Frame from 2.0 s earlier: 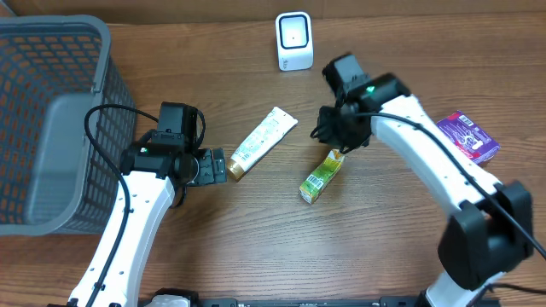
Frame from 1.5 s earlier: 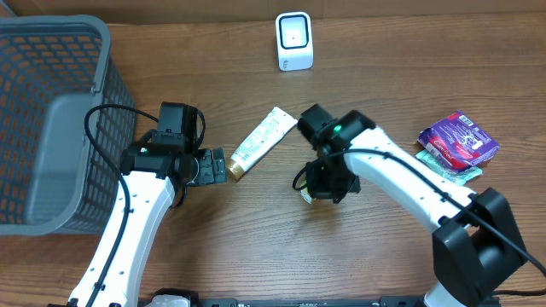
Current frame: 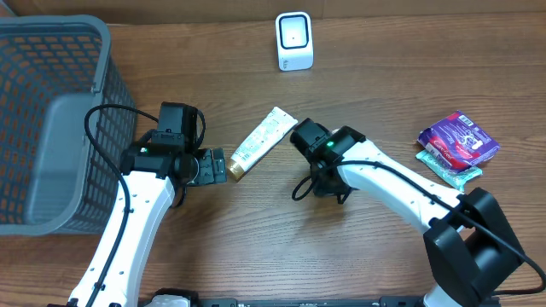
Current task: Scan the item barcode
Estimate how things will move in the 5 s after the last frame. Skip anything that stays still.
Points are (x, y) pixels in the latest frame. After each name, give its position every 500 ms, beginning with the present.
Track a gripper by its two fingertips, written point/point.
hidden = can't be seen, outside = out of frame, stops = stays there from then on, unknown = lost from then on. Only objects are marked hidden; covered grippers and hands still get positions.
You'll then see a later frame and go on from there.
green snack pouch: hidden hidden (340, 145) (337, 146) hidden (332, 149) (332, 149) (337, 157) (343, 166) (346, 171) hidden
robot's right gripper: (339, 186)/(340, 186) (358, 173)/(359, 173) (368, 148)/(369, 148) (357, 158)/(357, 158) (311, 168)/(313, 168) (314, 110)/(335, 110) (325, 123)/(347, 120) (354, 150)/(379, 149) (344, 148)/(369, 148) (316, 196)/(340, 188) (307, 189)/(328, 181)

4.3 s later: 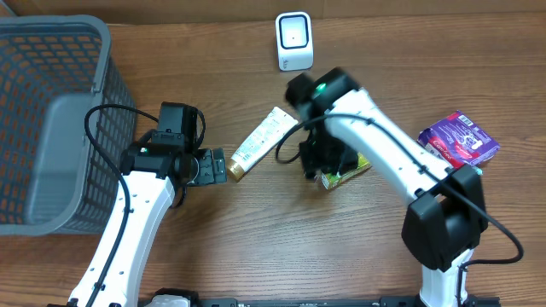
green snack pouch: (346, 171) hidden hidden hidden (357, 141) (348, 141) (336, 142) (330, 143) (328, 143) (322, 147) (318, 149)
robot's right gripper: (316, 182)/(341, 176) (316, 200)/(338, 192) (298, 157)/(320, 148) (325, 121)/(348, 122) (374, 116)/(381, 119) (370, 127)/(371, 127) (321, 134)/(325, 134) (355, 132)/(378, 129) (338, 153)/(352, 152) (335, 155)/(341, 155) (319, 167)/(319, 167)

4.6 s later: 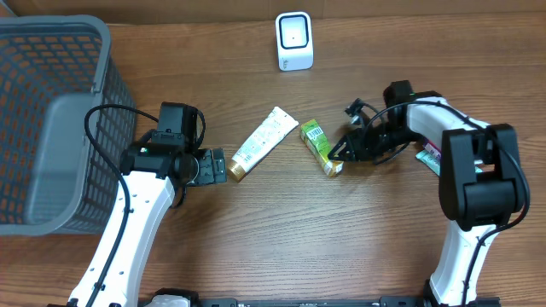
green snack pouch: (321, 148) (317, 150) (314, 152) (312, 153) (316, 153) hidden hidden (351, 151) (339, 153) (322, 157) (322, 157)
robot's right gripper: (329, 158)/(337, 158) (320, 166)/(320, 166) (307, 163)/(337, 162) (303, 173)/(329, 174) (322, 170)/(324, 171) (354, 162)/(356, 162) (327, 156)/(343, 153) (376, 129)/(376, 129) (351, 151)/(351, 151) (315, 162)/(331, 161) (314, 171)/(343, 164)

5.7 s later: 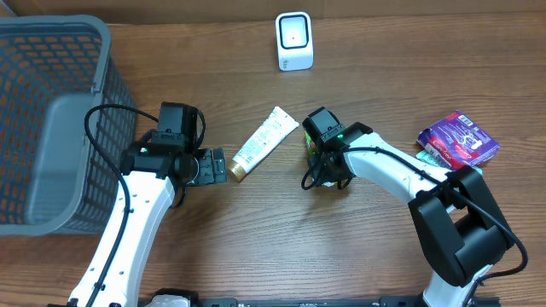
green snack pouch: (321, 156) (320, 153) (312, 125) (304, 97) (336, 103) (361, 4) (324, 9) (309, 20) (295, 31) (339, 66) (449, 126)
robot's right gripper: (319, 176)/(341, 170) (324, 169)/(332, 168) (305, 143)/(310, 143) (313, 120)/(312, 120) (329, 122)/(332, 123) (358, 9)/(362, 8) (331, 16)/(332, 15) (323, 28)/(323, 27) (323, 42)/(324, 41) (340, 70)/(341, 70) (451, 143)/(451, 143)

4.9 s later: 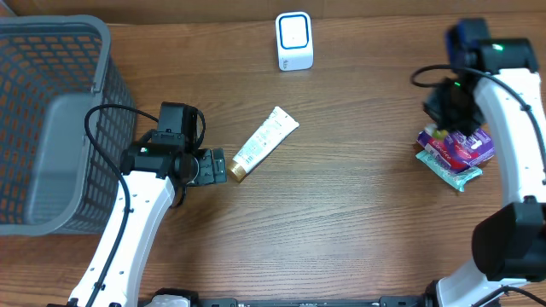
green snack pouch: (445, 122) (464, 143) (469, 145) stops
white tube with gold cap: (262, 143) (262, 143) (262, 143) (262, 143) (262, 143) (261, 143) (260, 143) (259, 142) (259, 142) (259, 142) (268, 122)
robot's right gripper: (446, 132)/(447, 132) (453, 154)/(468, 170) (396, 81)/(422, 104) (279, 93)/(308, 99) (256, 112)/(282, 117) (258, 115)/(271, 117) (309, 137)/(321, 140) (280, 120)/(305, 104) (258, 145)/(267, 112) (262, 151)/(270, 121) (279, 138)/(293, 121)

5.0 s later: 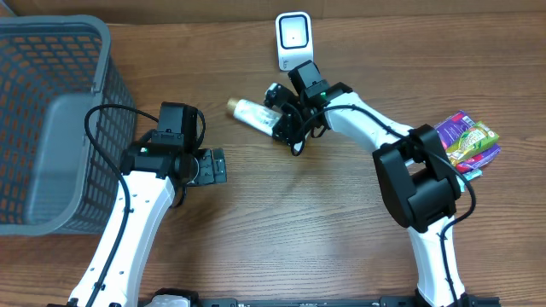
white tube with gold cap: (268, 122) (293, 138) (290, 138) (288, 137) (280, 136) (302, 136) (314, 94) (354, 50) (362, 16) (324, 12) (314, 28)
robot's right gripper: (279, 138)/(293, 121) (292, 149)/(318, 151) (286, 152)/(310, 147) (281, 148)/(297, 149) (283, 144)/(284, 145) (306, 141)/(307, 141) (319, 105)/(320, 105) (338, 97)/(338, 97) (355, 9)/(356, 9) (331, 21)/(331, 21) (325, 43)/(325, 43)

